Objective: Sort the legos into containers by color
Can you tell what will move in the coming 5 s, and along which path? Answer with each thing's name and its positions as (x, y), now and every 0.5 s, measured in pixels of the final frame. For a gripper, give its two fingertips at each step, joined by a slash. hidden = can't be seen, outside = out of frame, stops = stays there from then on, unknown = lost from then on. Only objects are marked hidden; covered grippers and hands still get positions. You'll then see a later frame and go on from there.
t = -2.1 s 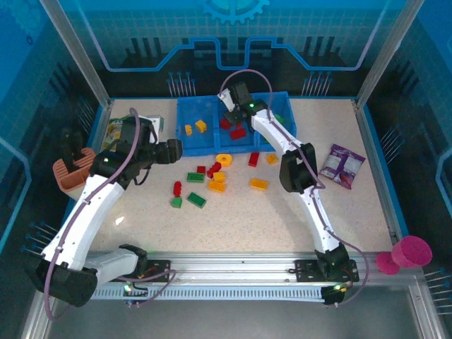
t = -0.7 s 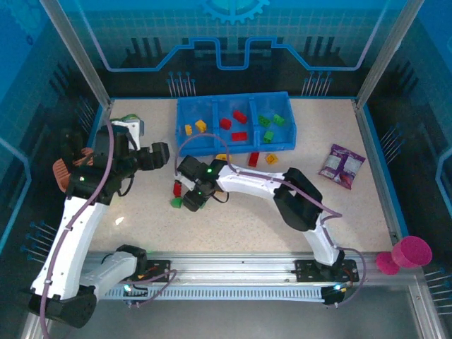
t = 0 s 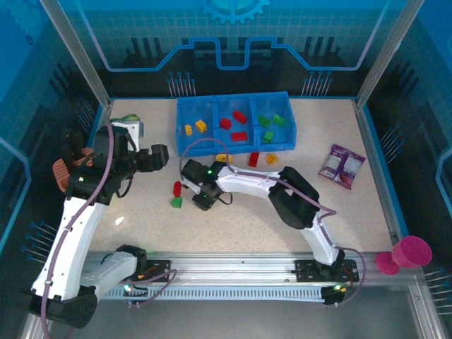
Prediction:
robot's left gripper: (137, 152)/(162, 151) (136, 149)/(163, 147) (132, 146)/(159, 142) (131, 148)/(157, 143) (134, 145)/(160, 140) (132, 146)/(158, 141) (130, 149)/(157, 146) (131, 152)/(159, 150) (131, 152)/(158, 150) (133, 151)/(160, 149) (135, 150)/(162, 148)
robot's right gripper: (204, 204)/(208, 199) (269, 148)/(276, 145) (269, 119)/(276, 116) (265, 114)/(276, 110) (240, 119)/(251, 110) (195, 162)/(199, 146) (186, 186)/(188, 170) (191, 188)/(192, 176) (200, 187)/(200, 181) (265, 131)/(270, 127) (271, 114)/(277, 112)

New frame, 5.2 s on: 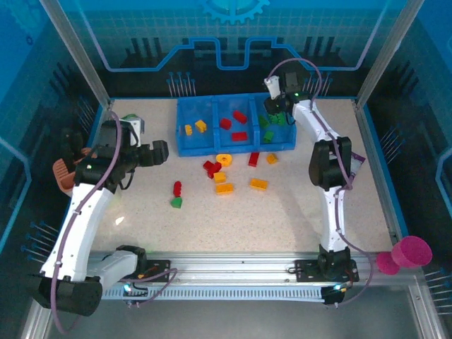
small green brick: (177, 202) (177, 202) (177, 202) (177, 202) (177, 202) (177, 202) (185, 202) (212, 202) hidden hidden hidden
robot's left gripper: (135, 150)/(162, 148) (141, 148)/(167, 146) (142, 148)/(167, 146) (127, 150)/(155, 146) (120, 156)/(150, 152) (121, 157)/(151, 154) (120, 157)/(150, 154) (117, 157)/(148, 153) (117, 150)/(147, 146) (119, 149)/(148, 145) (122, 148)/(151, 143)
robot's right gripper: (268, 106)/(273, 104) (269, 127)/(278, 122) (262, 109)/(273, 102) (204, 178)/(218, 172) (175, 202)/(189, 194) (170, 205)/(185, 196) (174, 204)/(183, 198) (224, 184)/(232, 179) (271, 135)/(280, 133) (272, 131)/(283, 128) (274, 136)/(287, 132)

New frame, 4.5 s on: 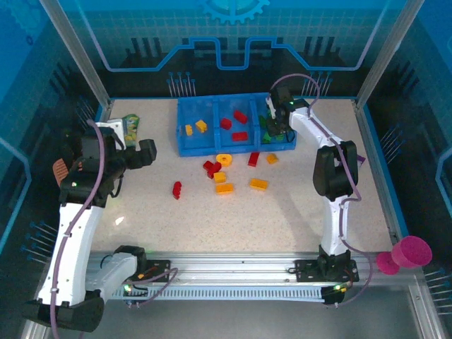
small yellow brick: (272, 159) (272, 159) (272, 159) (272, 159) (272, 159) (275, 160) hidden hidden hidden (206, 141) (206, 141)
robot's left gripper: (119, 149)/(148, 145) (122, 148)/(151, 143) (124, 148)/(153, 143) (125, 148)/(153, 143) (126, 148)/(154, 143) (127, 147)/(155, 142) (129, 145)/(157, 140) (132, 144)/(159, 139) (134, 143)/(161, 139) (144, 171)/(168, 165) (161, 187)/(181, 184)
robot's right gripper: (273, 131)/(283, 128) (274, 135)/(286, 132) (269, 160)/(285, 157) (264, 160)/(279, 156) (267, 161)/(277, 158) (270, 163)/(277, 160) (211, 116)/(218, 112) (196, 132)/(201, 127) (193, 143)/(199, 136) (189, 135)/(197, 125) (202, 128)/(214, 116)

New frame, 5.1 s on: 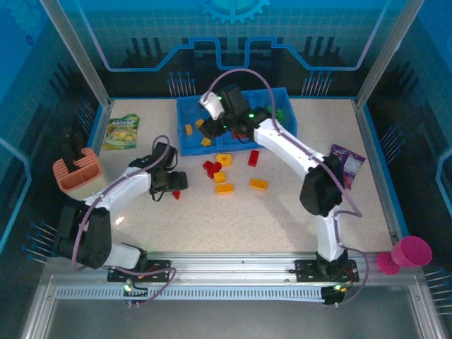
narrow curved red brick: (177, 190) hidden hidden hidden (232, 137) (232, 139) (232, 141) (232, 141) (232, 141) hidden (232, 141)
robot's left gripper: (162, 187)/(182, 184) (176, 193)/(182, 192) (194, 166)/(200, 166) (230, 125)/(235, 125) (230, 125)/(235, 125) (229, 122)/(243, 123) (239, 140)/(252, 144) (242, 155)/(256, 159) (245, 159)/(258, 162) (246, 161)/(252, 162) (233, 126)/(240, 127)
robot's right gripper: (203, 128)/(215, 116) (240, 130)/(255, 121) (258, 147)/(274, 141) (271, 163)/(288, 160) (275, 174)/(292, 172) stops

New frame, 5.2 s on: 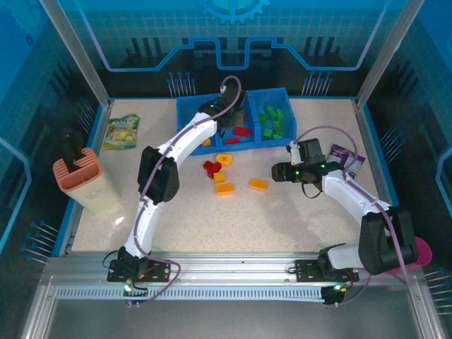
long yellow brick: (258, 184) (258, 184) (258, 184) (258, 184) (258, 184) (258, 184) (258, 184) (254, 185) (227, 148) hidden hidden
robot's left gripper: (228, 117)/(235, 117) (230, 117)/(237, 117) (228, 112)/(243, 114) (241, 158)/(251, 173) (249, 171)/(252, 190) (259, 170)/(260, 189) (260, 174)/(260, 192) (258, 181)/(258, 188) (230, 153)/(234, 159) (196, 118)/(203, 121) (199, 125)/(205, 126)
robot's right gripper: (275, 172)/(292, 172) (275, 174)/(292, 173) (275, 173)/(291, 172) (286, 163)/(306, 163) (292, 161)/(313, 162) (291, 162)/(312, 163) (293, 161)/(314, 163) (292, 161)/(313, 164) (290, 162)/(310, 165) stops

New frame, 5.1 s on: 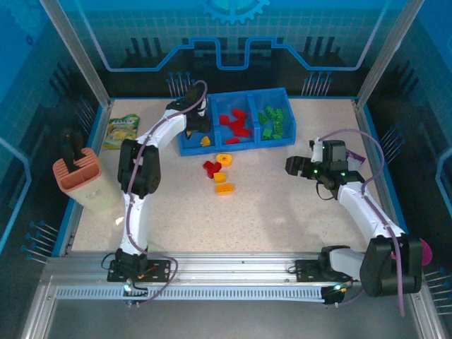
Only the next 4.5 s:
robot's left gripper: (198, 127)/(206, 128) (195, 133)/(206, 135) (214, 157)/(227, 161) (216, 182)/(231, 184) (218, 187)/(233, 189) (220, 190)/(234, 192) (223, 189)/(232, 190) (220, 172)/(224, 172) (198, 122)/(202, 121) (200, 117)/(203, 116)

